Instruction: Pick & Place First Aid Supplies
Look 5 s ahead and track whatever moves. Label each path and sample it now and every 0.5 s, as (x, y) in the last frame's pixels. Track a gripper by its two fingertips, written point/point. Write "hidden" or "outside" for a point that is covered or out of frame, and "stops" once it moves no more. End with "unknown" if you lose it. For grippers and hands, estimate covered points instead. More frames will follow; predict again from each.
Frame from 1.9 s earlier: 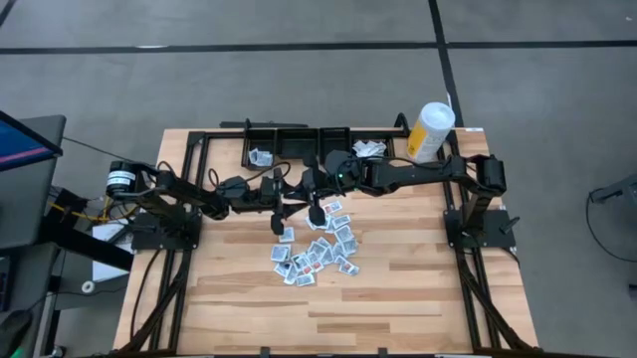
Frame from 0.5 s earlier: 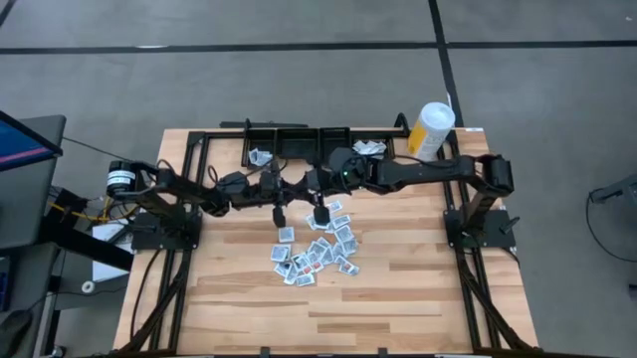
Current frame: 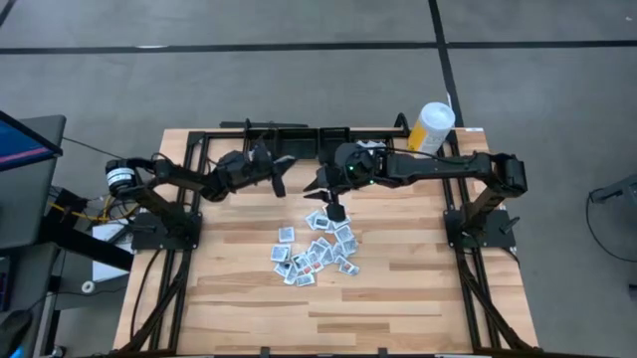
small white wipe packet: (293, 159) (274, 143) (266, 140) hidden hidden (268, 148) stops
robot's left gripper: (297, 159)/(297, 159) (284, 144)/(284, 144) (267, 131)/(267, 131) (264, 129)/(269, 132) (276, 139)/(280, 142) (304, 196)/(304, 202) (305, 227)/(304, 234) (298, 233)/(296, 240) (290, 242)/(288, 248) (282, 259)/(279, 265) (280, 261)/(278, 267)
robot's right gripper: (306, 196)/(305, 192) (333, 185)/(333, 181) (351, 185)/(352, 182) (351, 185)/(352, 181) (351, 185)/(352, 181) (342, 187)/(343, 183) (328, 196)/(328, 192) (326, 197)/(327, 193) (327, 197)/(327, 193) (325, 204)/(326, 200) (320, 212)/(320, 207)

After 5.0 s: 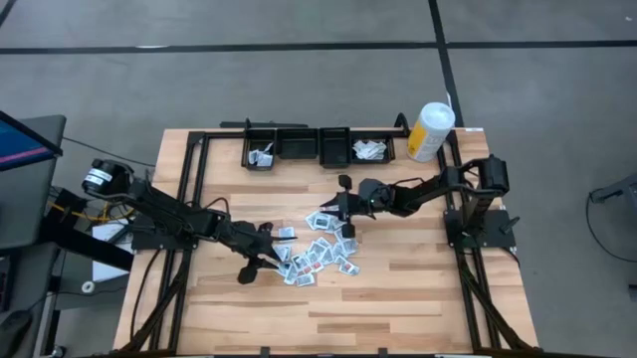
robot's left gripper: (280, 261)/(278, 267) (276, 248)/(276, 254) (276, 248)/(276, 254) (275, 244)/(276, 250) (276, 243)/(278, 249) stops
robot's right gripper: (320, 212)/(320, 207) (313, 234)/(312, 229) (313, 255)/(310, 251) (312, 260)/(310, 255) (306, 253)/(304, 250) (292, 251)/(290, 248) (293, 260)/(290, 257) (290, 261)/(288, 258) (289, 259)/(287, 256) (290, 255)/(287, 251) (285, 248)/(282, 243)

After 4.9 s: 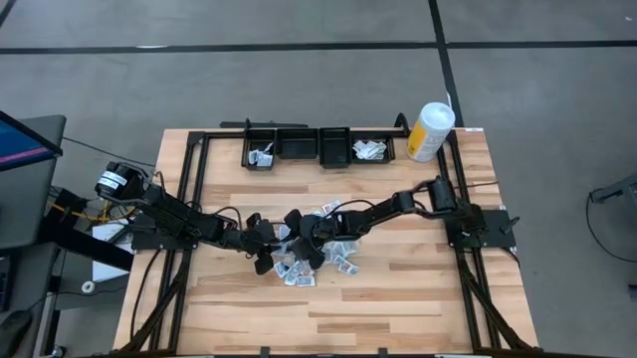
small white wipe packet: (282, 249) (282, 249) (282, 249) (282, 248) (282, 247) (282, 246) (282, 246) (281, 246) (276, 246) (277, 209) (279, 213)
robot's right gripper: (287, 250)/(283, 244) (286, 247)/(285, 246) (289, 250)/(287, 248) (289, 251)/(286, 247) (288, 252)/(285, 247) (293, 255)/(290, 250) (290, 248)/(288, 245) (289, 246)/(289, 246) (285, 245)/(285, 245) (282, 204)/(282, 204) (283, 209)/(283, 209)

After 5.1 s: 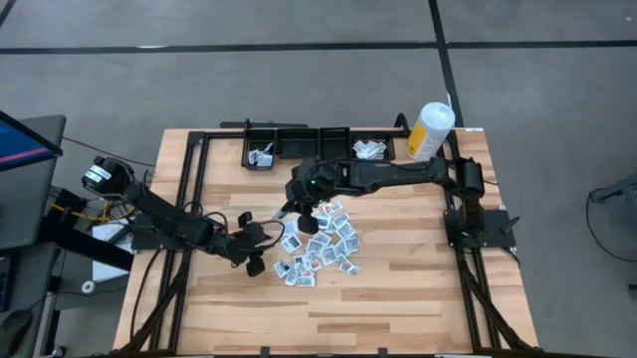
small white wipe packet: (280, 214) (302, 178) (315, 181) (313, 200) (308, 197) (308, 198) (308, 197) (308, 196) (308, 196) (288, 154) (264, 142)
robot's left gripper: (273, 238)/(274, 244) (290, 209)/(292, 215) (297, 197)/(297, 203) (305, 199)/(303, 213) (307, 192)/(308, 206) (307, 190)/(308, 202) (308, 194)/(308, 198) (308, 196)/(308, 197) (308, 195)/(308, 195) (287, 155)/(288, 155) (260, 135)/(261, 135)
robot's right gripper: (283, 208)/(283, 208) (300, 165)/(300, 165) (321, 181)/(321, 181) (315, 197)/(315, 197) (311, 192)/(311, 192) (311, 196)/(311, 196) (311, 196)/(311, 196) (311, 199)/(311, 192) stops

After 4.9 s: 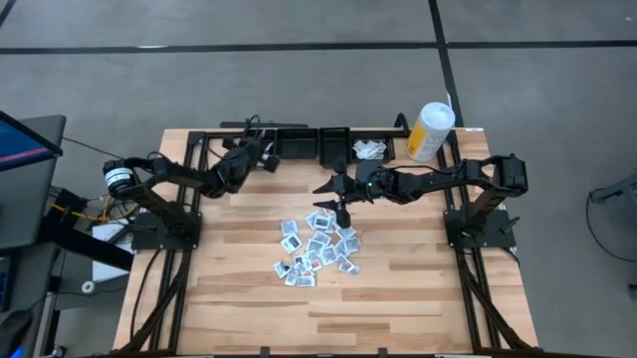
robot's left gripper: (261, 135)/(262, 136) (260, 136)/(263, 137) (260, 139)/(264, 141) (294, 190)/(295, 194) (293, 211)/(293, 216) (292, 239)/(290, 244) (287, 255)/(285, 259) (285, 257)/(282, 261) (287, 263)/(285, 267) stops
robot's right gripper: (313, 204)/(313, 193) (313, 204)/(313, 193) (313, 204)/(313, 193) (315, 205)/(315, 195) (315, 205)/(315, 196) (326, 216)/(325, 208) stops

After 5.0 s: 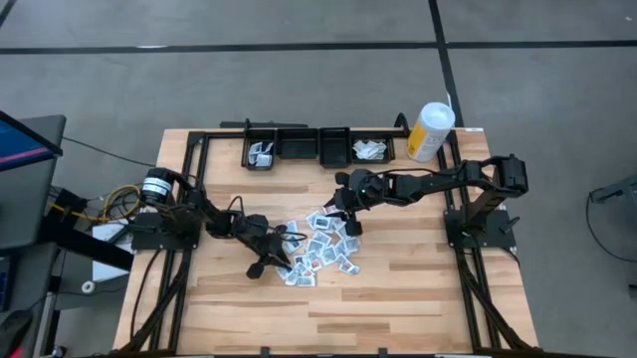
small white wipe packet: (285, 271) (286, 268) (285, 268) (289, 263) (293, 215) (290, 194) (278, 166) (268, 148) (260, 146) (262, 152) (263, 155)
robot's left gripper: (288, 265)/(286, 268) (287, 266)/(287, 266) (289, 266)/(289, 266) (294, 259)/(294, 259) (293, 199)/(294, 200) (292, 193)/(292, 193) (279, 163)/(279, 163) (262, 141)/(262, 141) (258, 144)/(259, 144) stops
robot's right gripper: (326, 216)/(324, 208) (326, 216)/(324, 208) (326, 216)/(324, 208) (326, 216)/(324, 208) (326, 216)/(324, 208) (326, 216)/(324, 208) (325, 216)/(324, 207) (325, 215)/(324, 207) (325, 215)/(324, 207) (320, 195)/(321, 187) (321, 196)/(321, 187)

